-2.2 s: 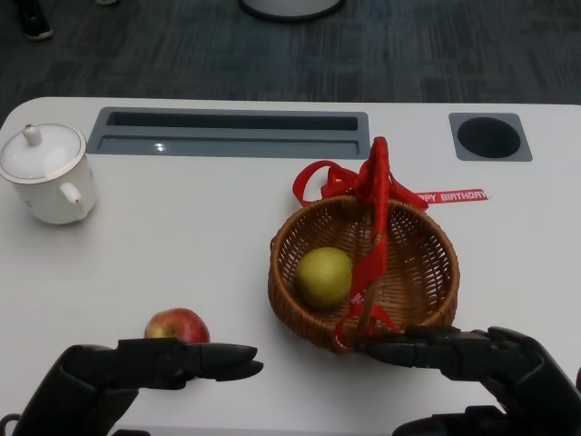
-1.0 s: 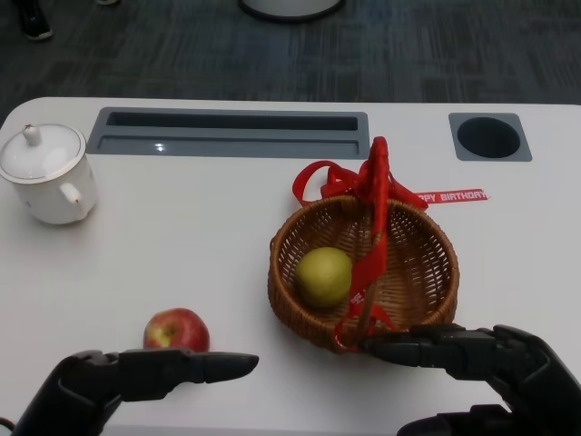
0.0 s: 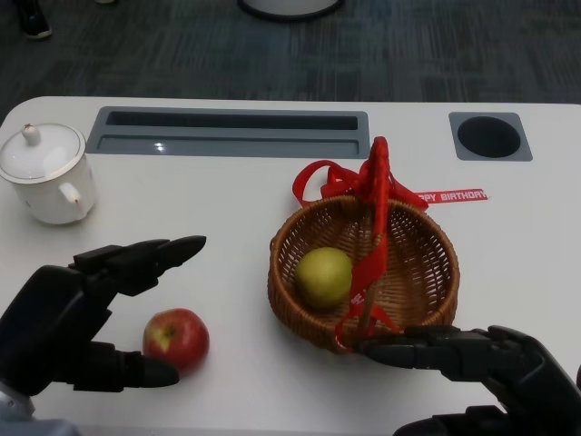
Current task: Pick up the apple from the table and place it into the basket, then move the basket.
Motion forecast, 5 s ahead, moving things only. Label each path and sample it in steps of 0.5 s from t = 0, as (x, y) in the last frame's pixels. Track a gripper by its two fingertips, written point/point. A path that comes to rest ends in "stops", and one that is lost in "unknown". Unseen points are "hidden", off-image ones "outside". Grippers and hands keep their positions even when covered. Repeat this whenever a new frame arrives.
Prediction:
red apple: (177, 341) (177, 341) (177, 341) (181, 332) (186, 325) (187, 314) (197, 316) (221, 318) (254, 278) (295, 242) (318, 232)
left gripper: (205, 240)/(178, 375) (208, 249)/(190, 400) (198, 249)/(183, 381) (203, 268)/(190, 383) (208, 267)/(199, 368) (208, 262)/(200, 353) (220, 267)/(207, 357) (245, 265)/(228, 365) (279, 221)/(260, 329) (322, 187)/(300, 291) (344, 182)/(322, 277)
right gripper: (358, 348)/(393, 434) (355, 352)/(397, 434) (355, 353)/(399, 434) (354, 357)/(401, 434) (357, 358)/(404, 434) (357, 358)/(404, 434) (357, 356)/(402, 434) (358, 353)/(399, 434) (357, 353)/(398, 434) (354, 357)/(398, 434) (352, 361)/(399, 434)

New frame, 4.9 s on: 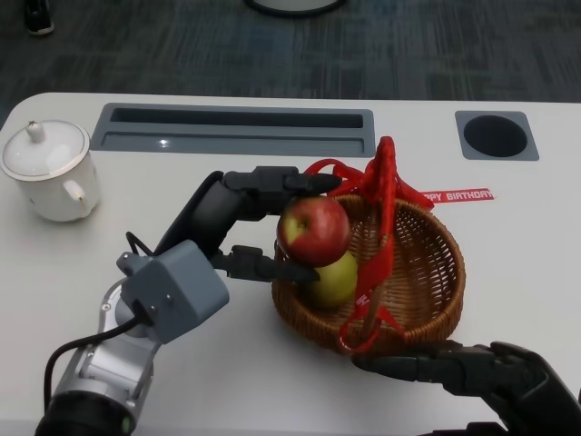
red apple: (314, 231) (329, 234) (406, 298) (402, 284) (391, 279) (387, 274) stops
yellow-green pear: (328, 276) (328, 278) (338, 281) (338, 290) (327, 283) (327, 283) (327, 283) (327, 283) (326, 284) (325, 285) (327, 290)
left gripper: (340, 181)/(319, 276) (356, 187)/(333, 278) (363, 155)/(335, 288) (346, 145)/(319, 299) (314, 197)/(283, 337) (260, 263)/(233, 373) (242, 289)/(218, 393) (245, 302)/(219, 399) (248, 311)/(223, 406) (250, 317)/(224, 412) (253, 319)/(227, 413)
right gripper: (352, 361)/(399, 434) (351, 361)/(399, 434) (352, 362)/(399, 434) (357, 359)/(404, 434) (379, 355)/(423, 434) (408, 338)/(446, 429) (418, 326)/(459, 409) (409, 315)/(457, 382) (399, 298)/(453, 358) (400, 294)/(452, 352) (409, 303)/(446, 358)

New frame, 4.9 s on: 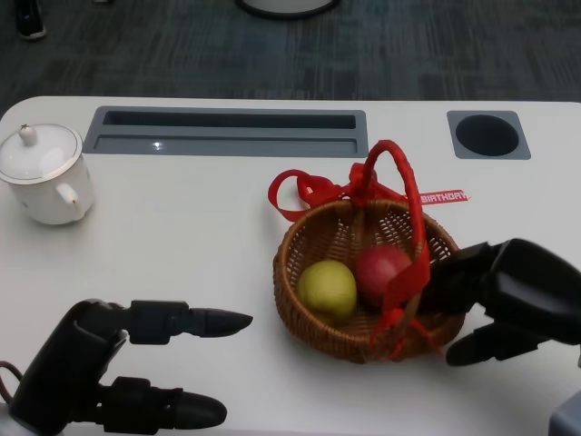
red apple: (384, 275) (385, 281) (384, 272) (414, 227) (448, 199) (485, 176) (496, 165) (499, 161) (500, 164) stops
wicker basket with red ribbon: (370, 273) (367, 274) (369, 263) (397, 217) (432, 188) (468, 163) (484, 154) (485, 150) (478, 153) stops
yellow-green pear: (327, 291) (325, 288) (324, 277) (355, 232) (393, 199) (433, 169) (448, 155) (450, 152) (442, 157) stops
left gripper: (252, 319)/(226, 413) (256, 320)/(232, 414) (258, 319)/(235, 413) (257, 320)/(236, 413) (254, 322)/(234, 415) (251, 325)/(231, 417) (247, 334)/(228, 422) (247, 338)/(228, 423) (248, 338)/(230, 423) (249, 337)/(230, 421) (251, 332)/(232, 416)
right gripper: (409, 299)/(447, 357) (409, 333)/(442, 368) (406, 303)/(443, 343) (419, 241)/(464, 281) (454, 209)/(489, 254) (495, 186)/(515, 237) (500, 165)/(523, 215) (499, 157)/(525, 205) (484, 155)/(517, 200) (487, 132)/(518, 201) (496, 160)/(528, 237)

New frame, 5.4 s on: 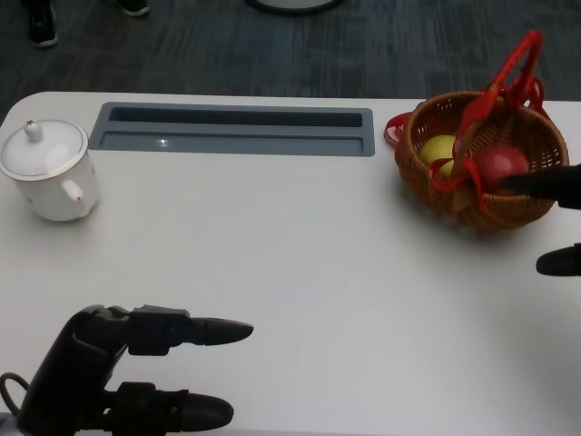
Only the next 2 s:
left gripper: (252, 329)/(233, 412) (251, 327)/(231, 411) (251, 326)/(231, 411) (247, 315)/(225, 410) (247, 309)/(224, 409)
right gripper: (503, 183)/(536, 265) (466, 265)/(502, 367) (389, 305)/(435, 413) (350, 301)/(397, 402) (337, 295)/(379, 392)

